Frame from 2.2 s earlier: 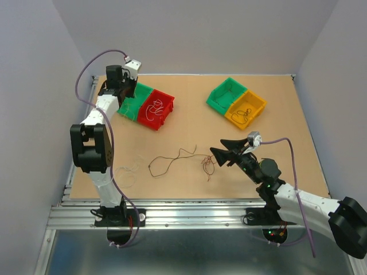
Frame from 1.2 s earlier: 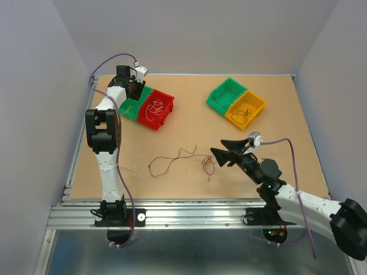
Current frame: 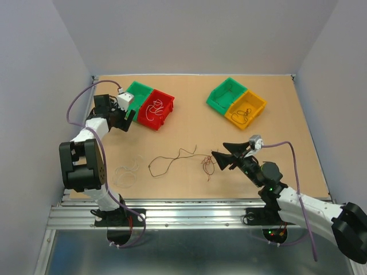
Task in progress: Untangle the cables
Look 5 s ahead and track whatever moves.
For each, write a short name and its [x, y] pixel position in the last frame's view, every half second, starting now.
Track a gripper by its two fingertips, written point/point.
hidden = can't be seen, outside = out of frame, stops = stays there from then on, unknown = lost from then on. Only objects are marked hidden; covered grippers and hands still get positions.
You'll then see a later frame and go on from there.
thin yellow cable: [124, 117] [124, 117] [124, 117] [126, 111] [130, 93] [131, 95] [133, 90] [134, 94] [133, 92] [136, 95] [138, 97]
robot's left gripper: [115, 117]/[129, 125] [118, 125]/[129, 131] [123, 125]/[126, 126] [124, 125]/[124, 125] [124, 93]/[124, 93] [132, 107]/[132, 107] [128, 106]/[128, 106] [125, 112]/[125, 112] [120, 107]/[120, 107] [121, 106]/[121, 106] [131, 103]/[131, 103]

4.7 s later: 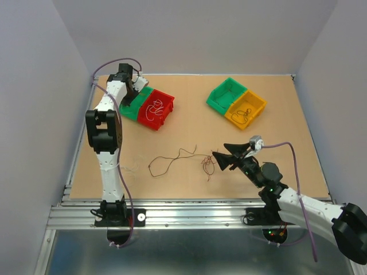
thin red cable: [208, 164] [208, 164] [208, 164] [208, 164] [208, 164] [208, 164] [208, 164] [213, 158] [218, 153] [220, 152] [222, 149]
robot's left gripper: [125, 106]/[125, 106] [134, 106]/[134, 106] [134, 105]/[139, 108] [132, 98]/[140, 103] [126, 89]/[141, 98] [125, 86]/[144, 96] [168, 106]/[182, 122] [199, 114]/[208, 129] [204, 135]/[210, 149] [212, 142]/[214, 154] [214, 147]/[215, 158]
robot's right gripper: [213, 151]/[223, 144] [213, 151]/[223, 143] [213, 151]/[223, 143] [213, 151]/[223, 144] [208, 153]/[220, 148] [210, 156]/[223, 155] [213, 151]/[223, 151] [216, 146]/[216, 146] [222, 140]/[222, 140] stops

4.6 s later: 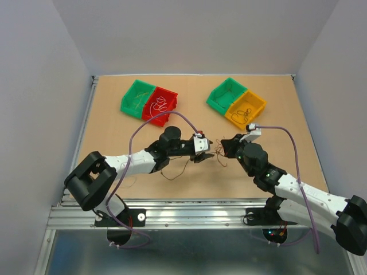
thin red cable: [220, 152] [223, 148] [226, 145] [227, 144] [223, 146] [212, 154] [210, 158] [209, 157] [209, 158] [233, 142] [264, 121]
robot's left gripper: [213, 143]/[214, 155] [214, 148]/[215, 157] [217, 151]/[217, 151] [212, 154]/[212, 154] [209, 148]/[209, 148] [208, 151]/[208, 151] [207, 156]/[207, 156] [204, 155]/[204, 155] [202, 155]/[202, 155] [202, 158]/[202, 158] [200, 149]/[200, 149]
robot's right gripper: [222, 139]/[222, 139] [221, 140]/[221, 140] [225, 137]/[225, 137] [271, 113]/[271, 113] [246, 123]/[252, 124] [220, 144]/[232, 141] [210, 151]/[220, 145] [211, 152]/[220, 147] [208, 155]/[217, 149] [213, 151]/[213, 151] [257, 113]/[257, 113]

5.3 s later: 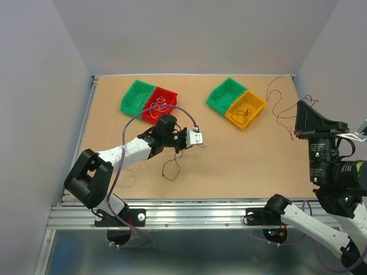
thin red cable: [284, 107] [254, 96] [225, 84] [222, 81] [228, 89] [234, 89] [227, 90] [222, 94] [219, 98] stops
long dark brown cable: [179, 156] [180, 154] [181, 152] [181, 152] [181, 152] [181, 152] [181, 152] [181, 152] [181, 152] [179, 151] [177, 145]
robot's left gripper: [194, 144]/[194, 144] [192, 134]/[192, 134] [190, 137]/[190, 137] [191, 138]/[191, 138] [191, 137]/[191, 137] [191, 138]/[191, 138] [191, 138]/[191, 138] [191, 138]/[191, 138] [191, 138]/[191, 138] [190, 139]/[190, 139] [183, 120]/[183, 120]
robot's right gripper: [298, 98]/[298, 98] [248, 94]/[248, 94] [236, 79]/[236, 79] [231, 78]/[231, 78] [237, 91]/[237, 91] [245, 88]/[245, 88] [236, 89]/[236, 89] [233, 86]/[238, 90] [228, 84]/[238, 87] [215, 85]/[227, 85] [195, 99]/[209, 99]

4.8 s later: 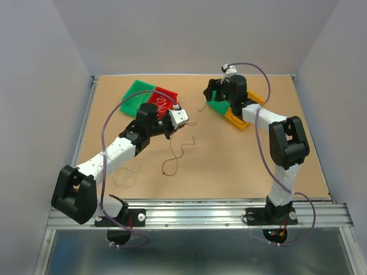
thin red cable: [217, 100] [219, 100] [220, 99] [221, 99] [223, 97] [226, 95] stops
long dark brown cable: [178, 148] [175, 142] stops
robot's left gripper: [184, 125]/[184, 125] [176, 117]/[176, 117] [171, 114]/[171, 114] [171, 114]/[171, 114] [171, 114]/[171, 114] [171, 114]/[171, 114] [171, 115]/[171, 115] [172, 114]/[172, 114] [173, 115]/[173, 115] [173, 116]/[173, 116] [180, 119]/[180, 119]
robot's right gripper: [203, 92]/[216, 89] [201, 108]/[215, 114] [201, 108]/[212, 116] [199, 105]/[205, 110] [205, 102]/[205, 102] [228, 89]/[228, 89] [225, 92]/[225, 92] [221, 92]/[221, 92] [221, 97]/[221, 97] [217, 84]/[228, 88] [210, 124]/[224, 123]

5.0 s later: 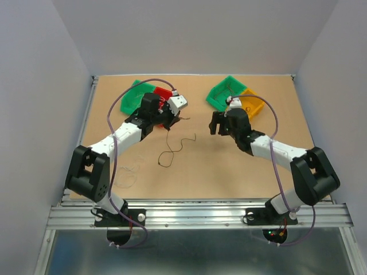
long dark brown cable: [175, 143] [175, 144] [175, 144] [176, 145] [176, 145] [176, 145] [186, 136] [219, 117] [234, 93] [242, 92] [252, 102]
robot's left gripper: [180, 119]/[180, 119] [180, 124]/[180, 124] [182, 125]/[182, 125] [184, 132]/[184, 132] [184, 134]/[184, 134] [183, 133]/[183, 133] [180, 127]/[183, 131] [168, 108]/[175, 118] stops
robot's right gripper: [210, 125]/[224, 123] [190, 147]/[199, 138] [188, 134]/[188, 134] [186, 137]/[196, 126] [187, 143]/[194, 131] [184, 134]/[187, 128] [192, 128]/[192, 128] [230, 114]/[230, 114] [249, 90]/[249, 90] [263, 91]/[263, 91] [274, 93]/[274, 93]

